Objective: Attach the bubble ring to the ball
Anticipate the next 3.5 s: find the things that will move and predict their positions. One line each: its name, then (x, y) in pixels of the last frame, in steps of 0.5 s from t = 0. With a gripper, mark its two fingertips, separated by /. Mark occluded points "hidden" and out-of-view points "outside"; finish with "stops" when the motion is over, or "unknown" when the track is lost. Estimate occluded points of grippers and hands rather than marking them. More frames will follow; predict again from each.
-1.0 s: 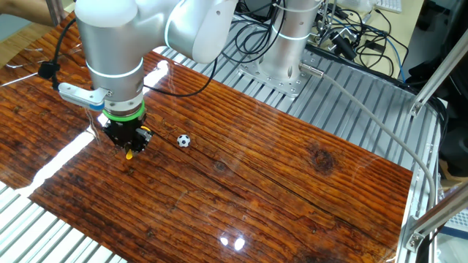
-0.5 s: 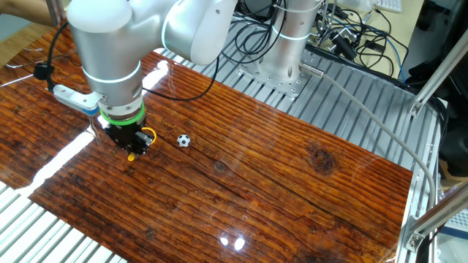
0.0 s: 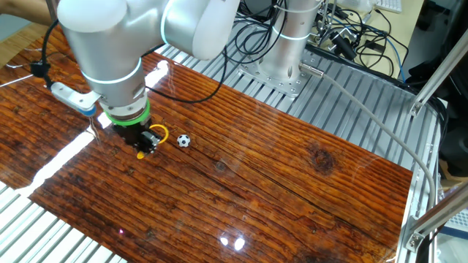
orange bubble ring: (153, 141) (171, 137) (177, 139) (180, 141) (180, 144) (180, 148) stops
gripper: (146, 153)/(142, 150) (164, 148)/(160, 146) (171, 148)/(167, 146) (172, 152)/(169, 149) (174, 157)/(170, 155) (177, 158)/(172, 155) (177, 158)/(171, 154) (173, 157)/(173, 157)

